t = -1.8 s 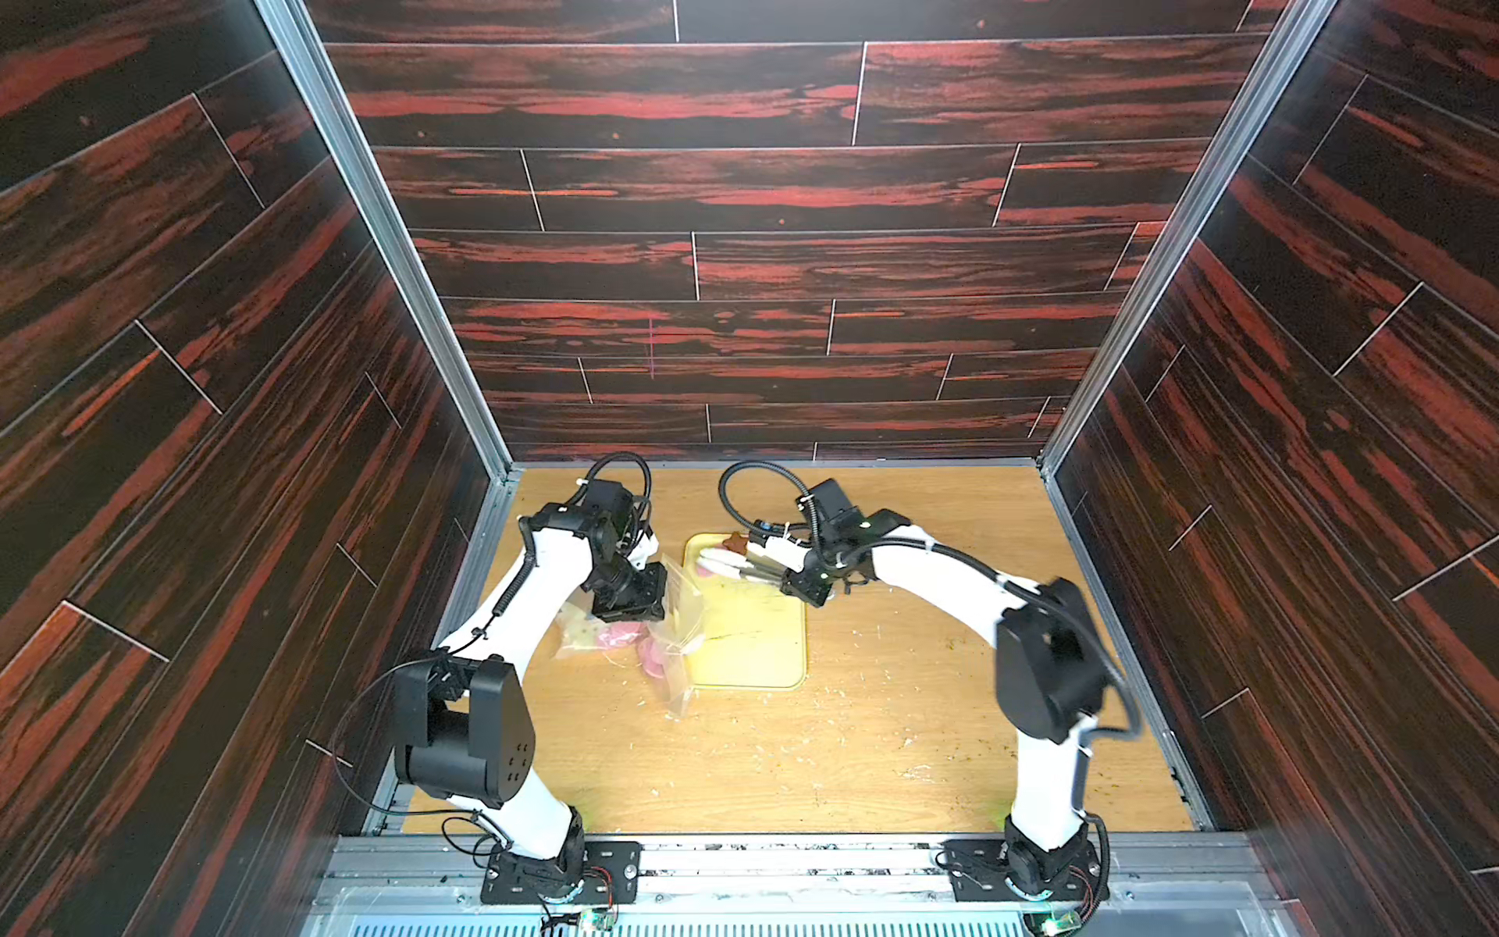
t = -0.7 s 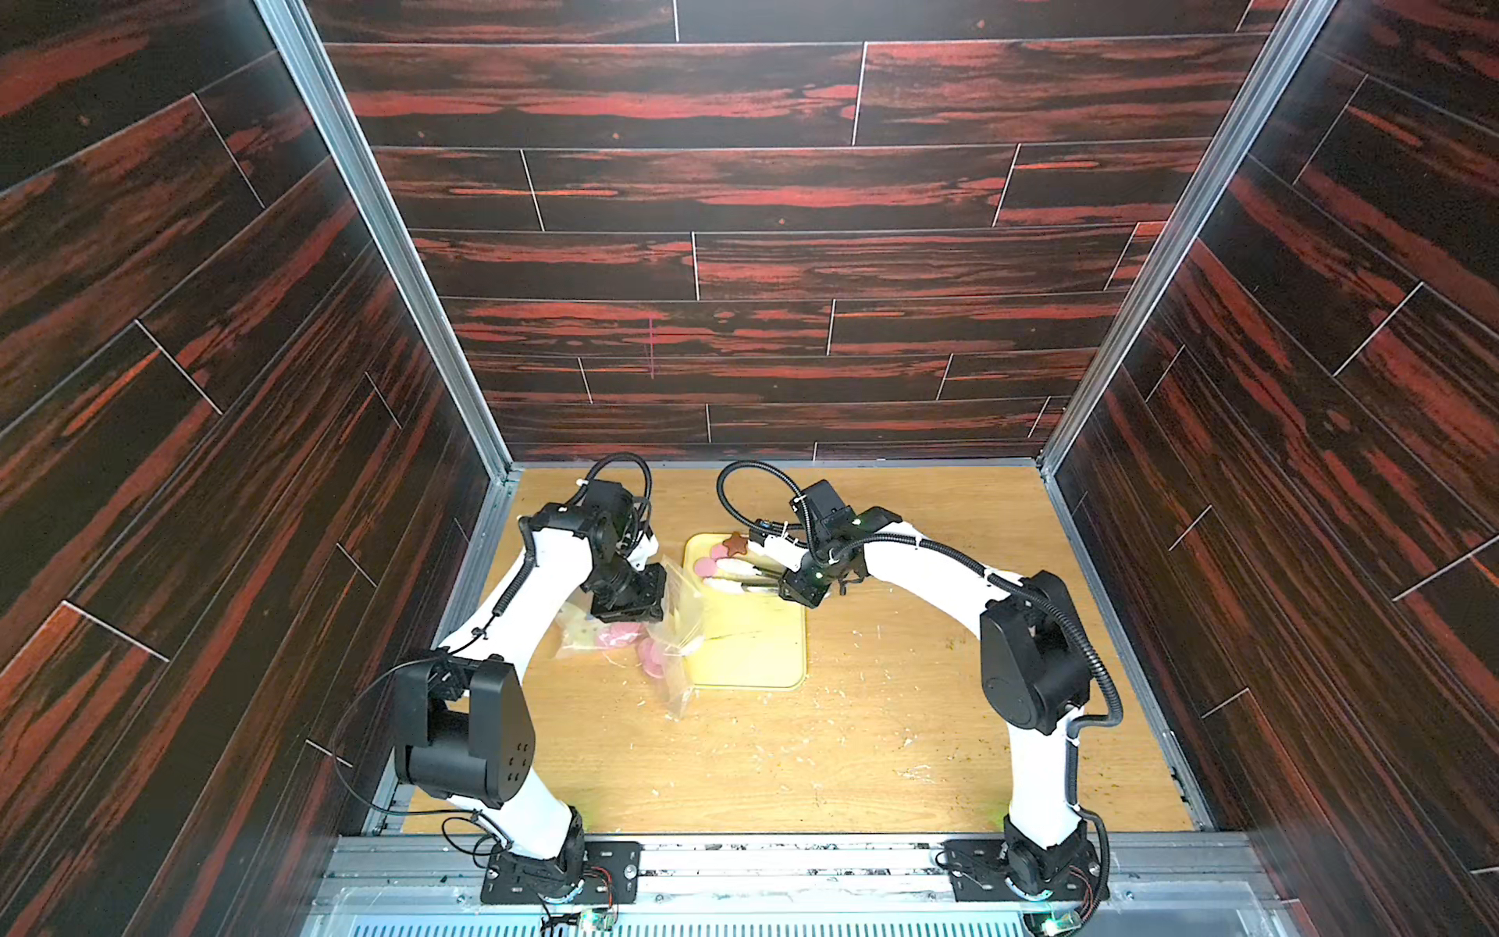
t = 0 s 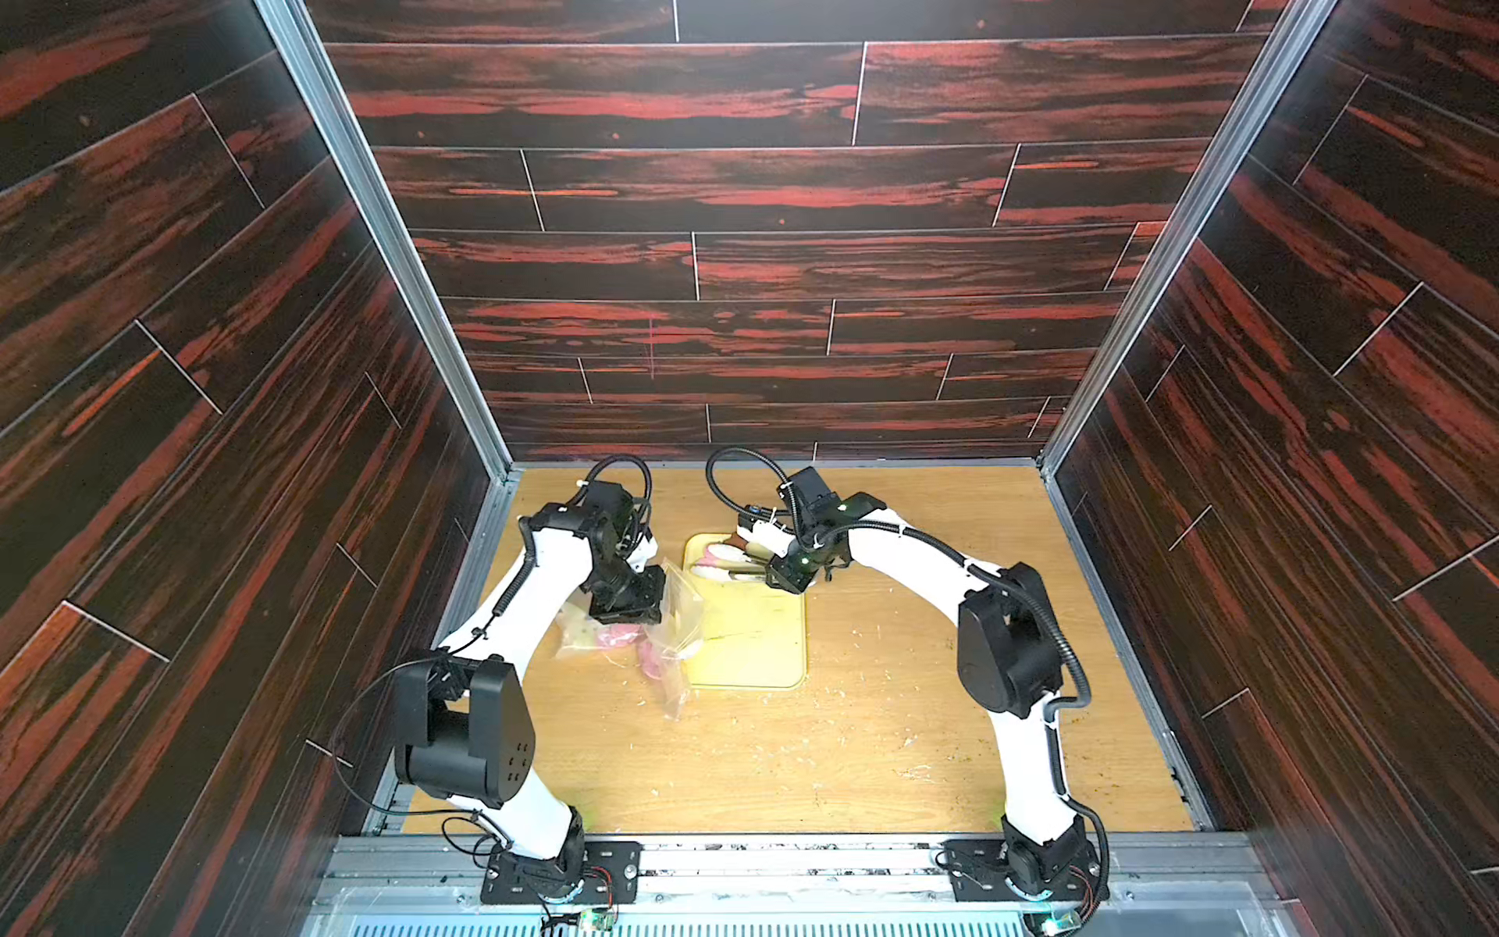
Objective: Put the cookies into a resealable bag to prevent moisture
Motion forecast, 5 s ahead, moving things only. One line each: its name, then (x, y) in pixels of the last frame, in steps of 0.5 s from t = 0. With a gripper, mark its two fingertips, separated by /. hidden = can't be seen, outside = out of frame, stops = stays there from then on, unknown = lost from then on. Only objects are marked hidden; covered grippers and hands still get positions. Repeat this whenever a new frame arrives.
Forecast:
metal tongs with white tips: (752, 565) (754, 576) (759, 586) (754, 583) (752, 587) (757, 587) (773, 583) (783, 586) (782, 593) (773, 594) (768, 595)
round pink cookie: (703, 567) (703, 572) (705, 583) (705, 583) (707, 587) (714, 590) (723, 590) stops
robot's right gripper: (768, 574)/(779, 559) (768, 593)/(778, 577) (771, 595)/(781, 579) (765, 590)/(775, 573) (762, 594)/(770, 578) (777, 599)/(783, 585) (805, 592)/(814, 578) (804, 600)/(814, 584) (802, 609)/(812, 593) (789, 606)/(800, 590) (786, 605)/(795, 591)

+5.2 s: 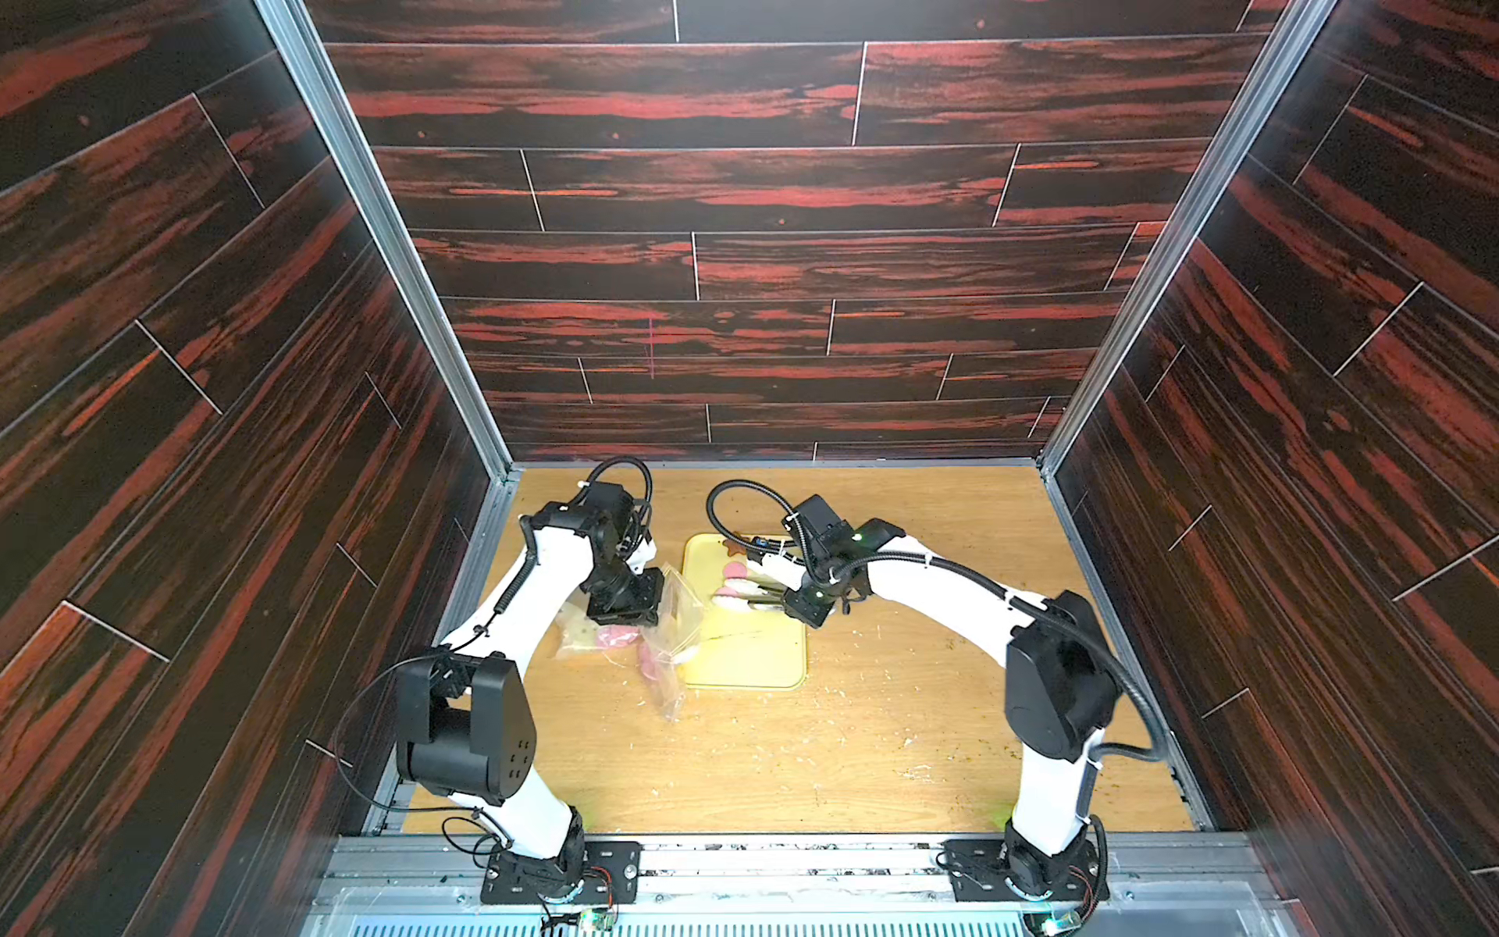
metal tongs with white tips: (768, 595) (766, 593) (742, 593) (772, 569) (793, 577) (785, 579) (779, 577) (779, 578) (754, 568) (752, 580) (784, 564)
round pink cookie: (726, 593) (716, 593) (683, 599) (660, 652) stops
round pink cookie: (735, 569) (735, 569) (735, 569) (735, 569) (735, 569) (735, 569) (735, 567) (735, 567) (698, 562) (674, 620) (660, 665)
robot's right gripper: (787, 604)/(796, 590) (807, 584)/(816, 570) (781, 608)/(787, 590) (806, 590)/(815, 574) (816, 595)/(829, 581) (801, 590)/(814, 575) (797, 587)/(806, 573) (804, 588)/(814, 574) (788, 592)/(797, 575) (805, 593)/(817, 573) (808, 577)/(822, 562)

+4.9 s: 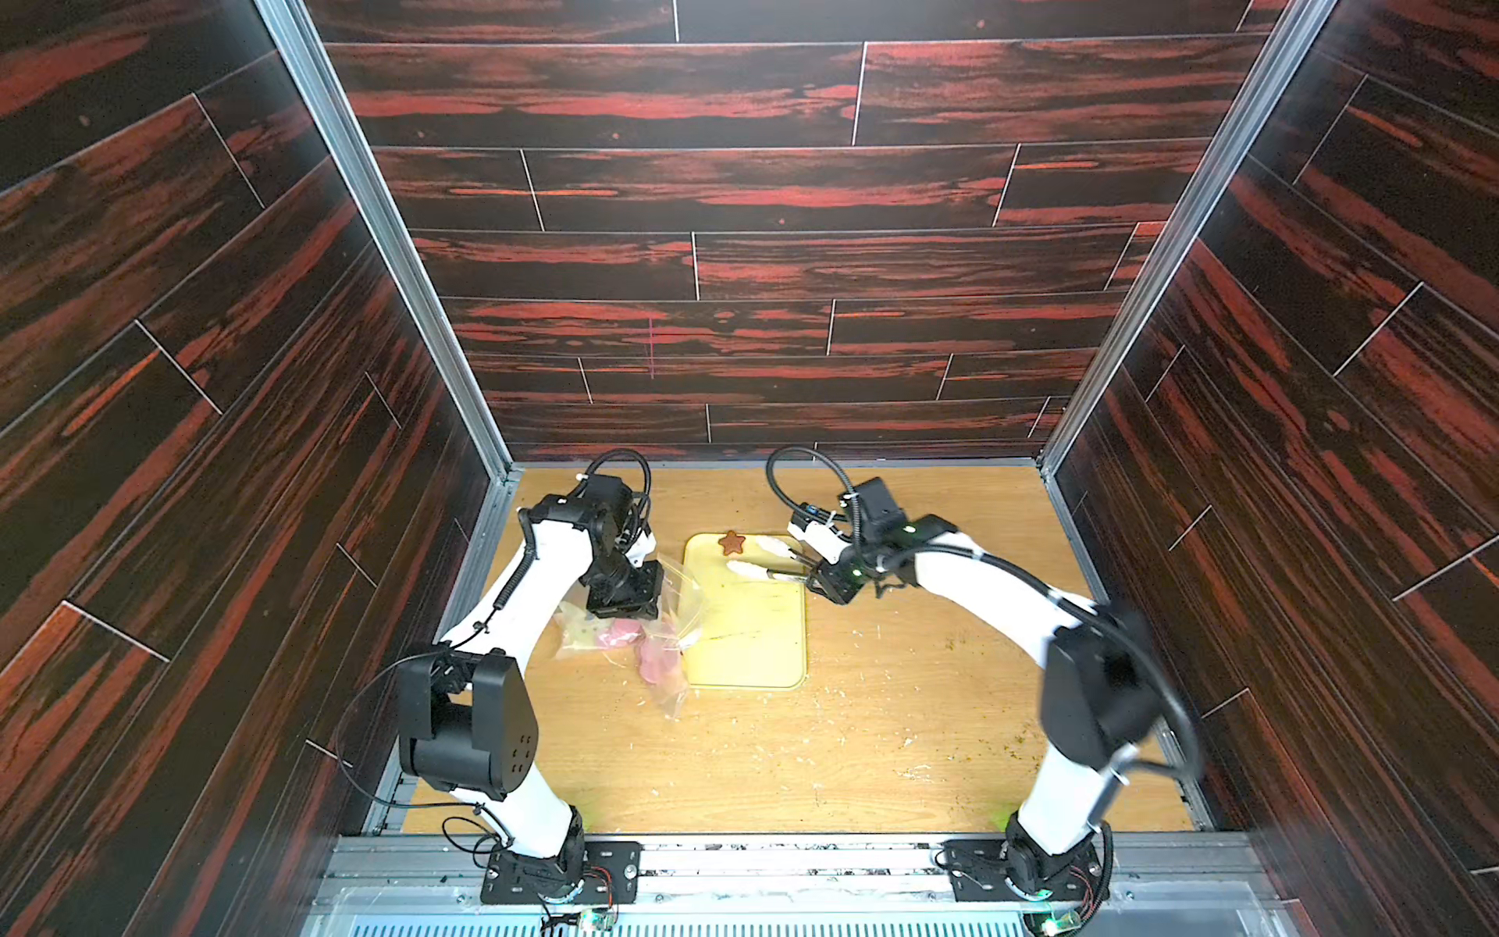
clear resealable bag: (665, 637) (665, 637) (665, 637) (665, 637) (665, 637) (665, 637) (665, 637) (665, 637) (665, 637) (660, 614) (679, 603)
metal tongs with white tips: (785, 565) (778, 560) (764, 558) (754, 556) (748, 553) (749, 558) (740, 570) (735, 583) (759, 560) (771, 583) (761, 604)
round pink cookie: (658, 656) (658, 656) (658, 656) (658, 656) (658, 656) (658, 656) (658, 656) (658, 656) (658, 656) (658, 637) (678, 624)
round pink cookie: (660, 665) (660, 665) (660, 665) (660, 665) (660, 665) (660, 665) (660, 665) (660, 665) (660, 665) (660, 644) (680, 630)
brown star cookie: (731, 543) (731, 543) (719, 539) (711, 541) (708, 541) (704, 543) (685, 549) (679, 565) (656, 649) (660, 611) (680, 602)
robot's right gripper: (810, 578)/(824, 562) (798, 569)/(812, 555) (784, 564)/(797, 550) (771, 565)/(783, 550) (766, 561)/(777, 549) (776, 570)/(786, 558) (799, 569)/(810, 555) (780, 604)/(790, 586) (806, 588)/(818, 569) (797, 598)/(813, 581) (776, 607)/(799, 583)

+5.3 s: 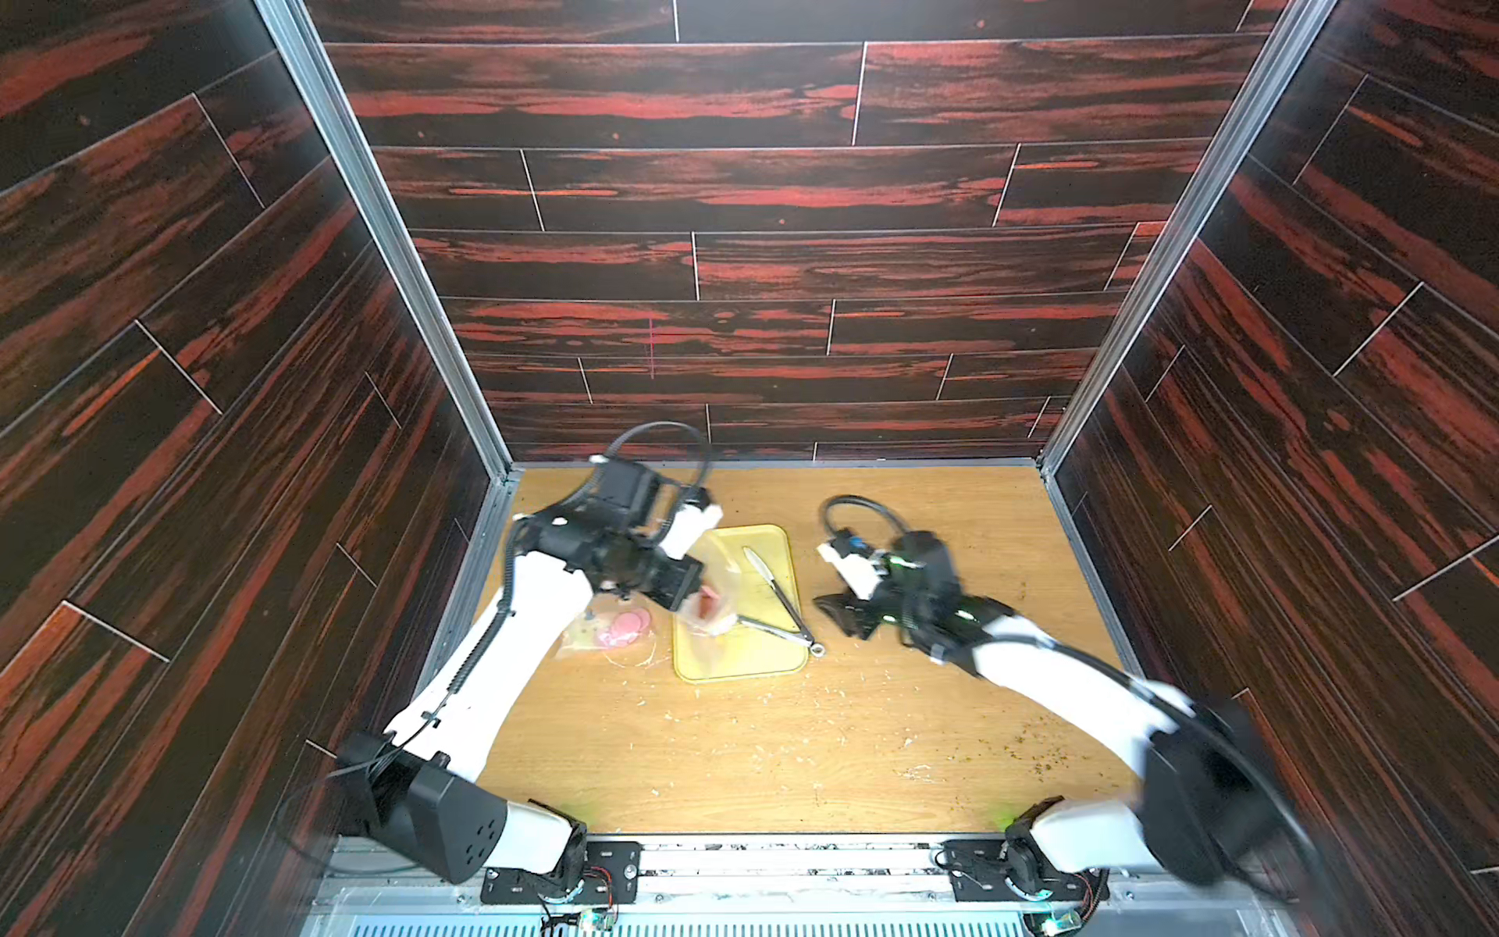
clear resealable bag: (705, 600) (764, 663) (754, 703) (751, 707) (746, 709) (751, 695) (772, 678) (779, 679) (779, 680) (776, 673) (757, 692)
round pink cookie: (703, 616) (775, 693) (752, 715) (752, 722) (750, 727) (758, 715) (779, 697) (785, 698) (785, 698) (781, 691) (763, 709)
round pink cookie: (705, 621) (782, 693) (757, 713) (758, 720) (757, 725) (765, 712) (786, 692) (793, 693) (792, 693) (789, 688) (775, 707)
brown star cookie: (707, 602) (773, 689) (761, 706) (760, 714) (759, 723) (764, 716) (775, 699) (785, 700) (785, 700) (776, 693) (760, 717)
robot's left gripper: (698, 586)/(698, 586) (761, 648)/(761, 648) (758, 697)/(758, 697) (752, 703)/(752, 703) (744, 698)/(744, 698) (740, 664)/(745, 690) (710, 664)/(729, 692) (715, 686)/(731, 717) (735, 702)/(735, 702) (714, 655)/(714, 655) (703, 673)/(703, 673)
robot's right gripper: (813, 594)/(837, 571) (831, 653)/(846, 623) (807, 681)/(812, 651) (785, 664)/(785, 639) (782, 666)/(782, 666) (789, 646)/(789, 646) (814, 638)/(814, 638) (821, 633)/(821, 633) (821, 634)/(821, 634) (837, 632)/(837, 632) (834, 658)/(834, 658)

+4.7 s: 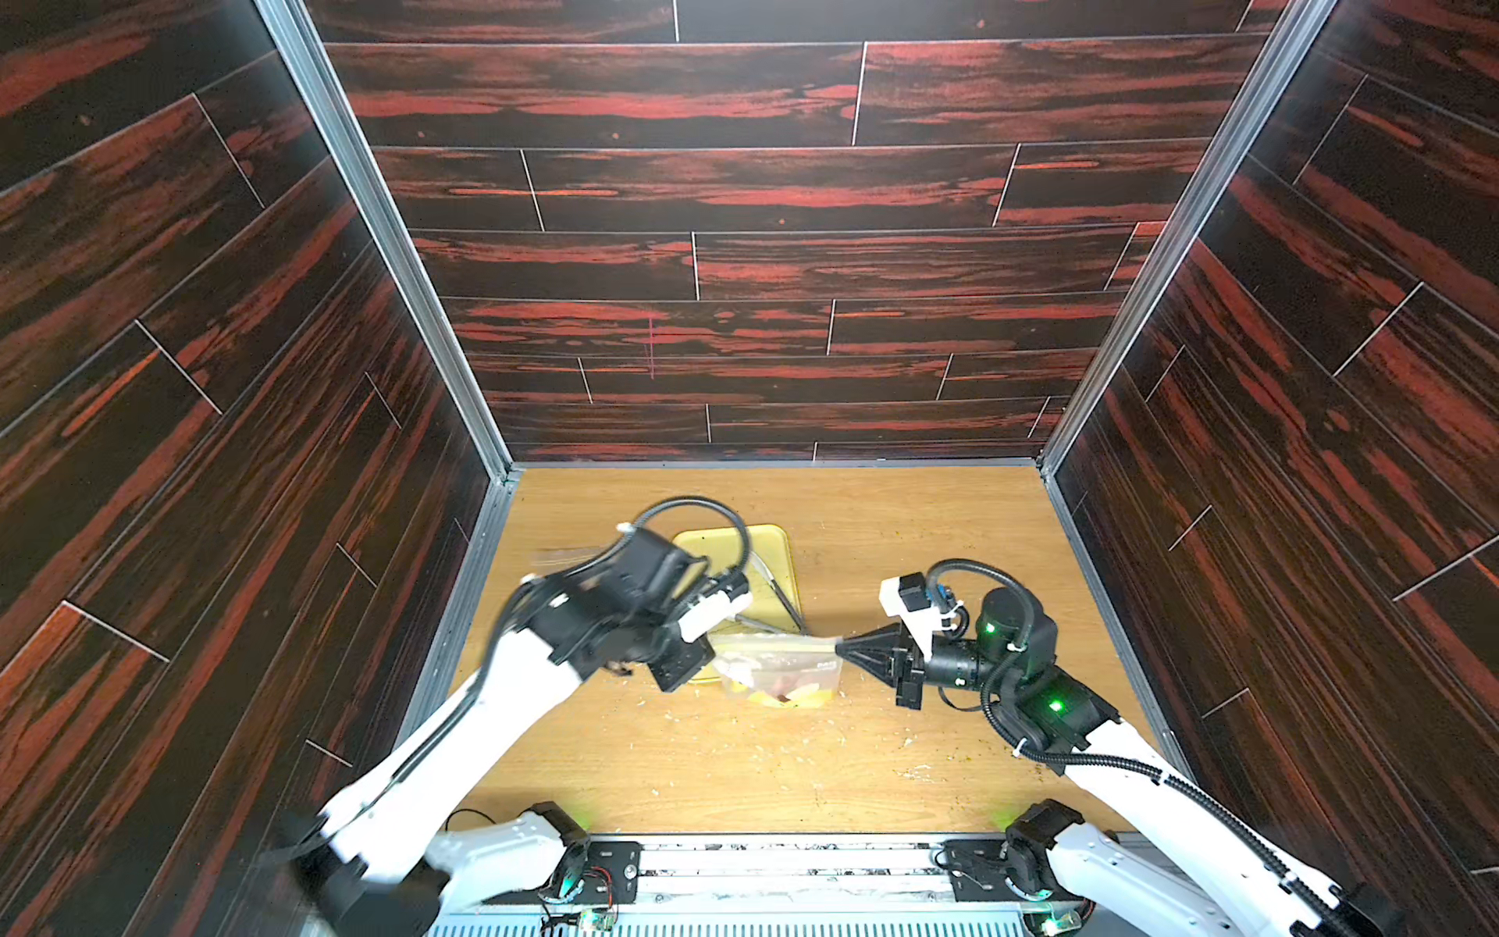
clear resealable bag: (775, 668) (745, 707) stops
round pink cookie: (780, 686) (752, 724) stops
round pink cookie: (789, 684) (766, 721) (766, 716) stops
brown star cookie: (773, 689) (752, 736) stops
robot's left gripper: (702, 649)/(702, 649) (679, 695)/(679, 695) (683, 687)/(683, 687) (683, 686)/(683, 686) (680, 685)/(680, 685) (678, 682)/(681, 688) (719, 636)/(735, 666) (782, 660)/(791, 688) (787, 670)/(790, 685) stops
robot's right gripper: (842, 642)/(842, 642) (831, 662)/(831, 662) (817, 695)/(818, 675) (794, 696)/(796, 673) (790, 684)/(790, 677) (790, 683)/(790, 683) stops

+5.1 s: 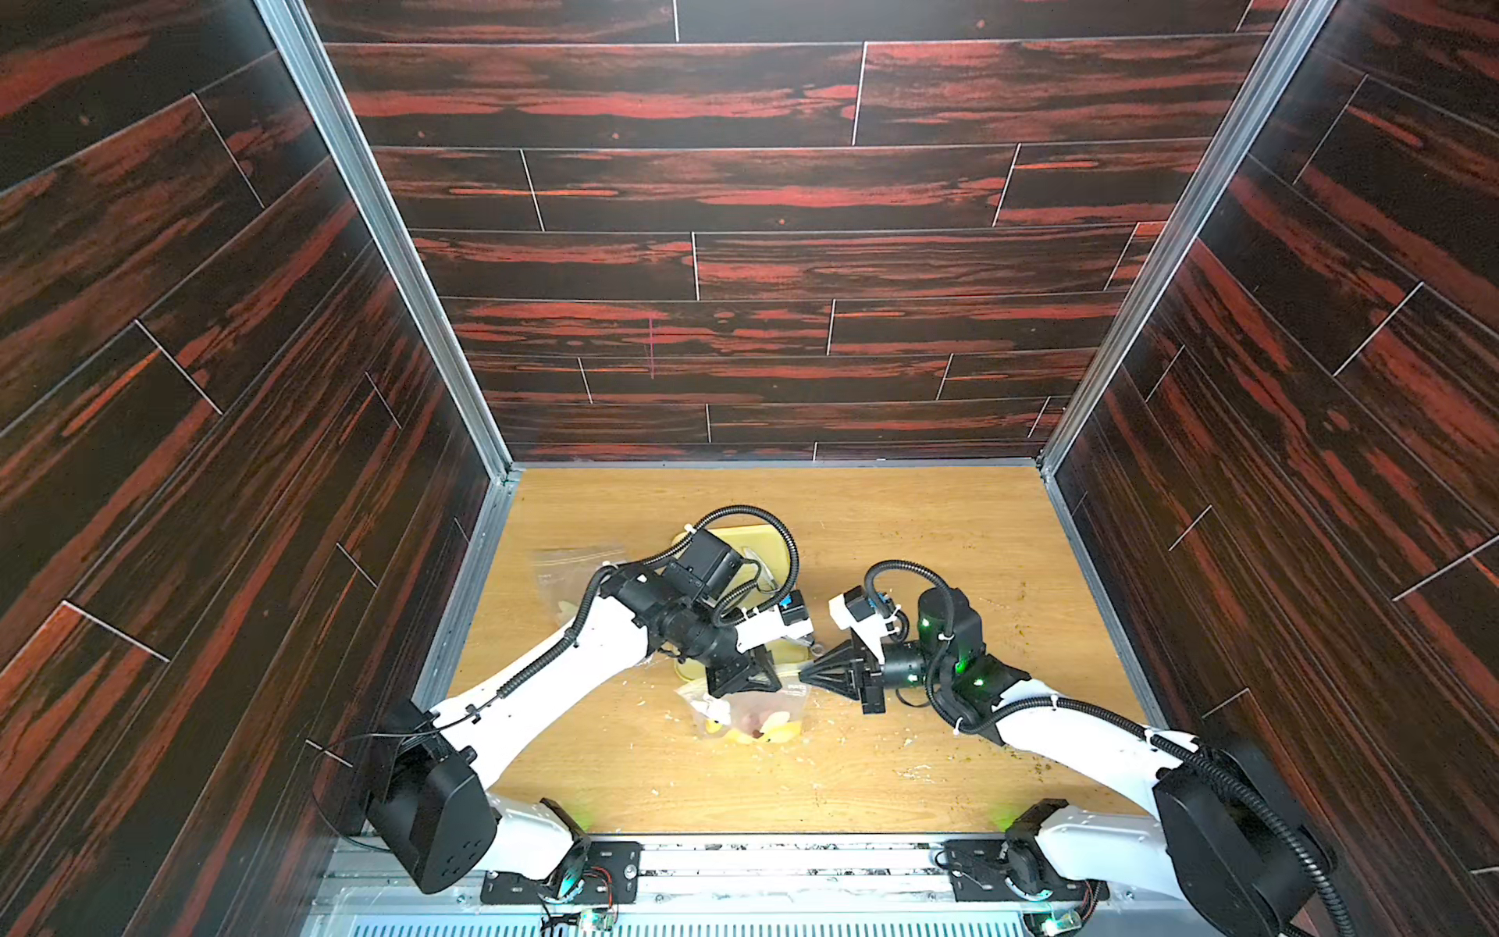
clear resealable bag: (742, 698) (750, 696) (755, 693) (759, 693) (759, 691) (762, 689) (766, 686) (764, 689) (712, 661) (639, 638) (595, 623)
round pink cookie: (752, 714) (757, 712) (759, 709) (761, 707) (761, 705) (764, 702) (768, 698) (768, 700) (707, 677) (643, 654) (604, 637)
round pink cookie: (766, 707) (771, 705) (773, 700) (775, 698) (775, 698) (778, 695) (782, 691) (782, 693) (719, 670) (655, 647) (616, 630)
brown star cookie: (754, 726) (759, 724) (759, 719) (761, 717) (761, 717) (765, 714) (771, 710) (768, 712) (705, 686) (638, 663) (597, 642)
robot's left gripper: (777, 680)/(779, 688) (759, 683)/(759, 683) (742, 674)/(742, 675) (740, 666)/(746, 683) (747, 680)/(747, 680) (728, 674)/(729, 675) (709, 670)/(713, 679) (705, 676)/(705, 676) (655, 646)/(655, 646) (566, 611)/(566, 611) (442, 592)/(506, 574)
robot's right gripper: (796, 669)/(796, 669) (802, 663)/(802, 663) (804, 662)/(804, 662) (806, 663)/(806, 663) (809, 660)/(809, 660) (812, 657)/(812, 657) (814, 656)/(814, 655) (815, 659)/(815, 659) (808, 649)/(810, 627) (807, 631)/(818, 604) (895, 561)/(936, 558)

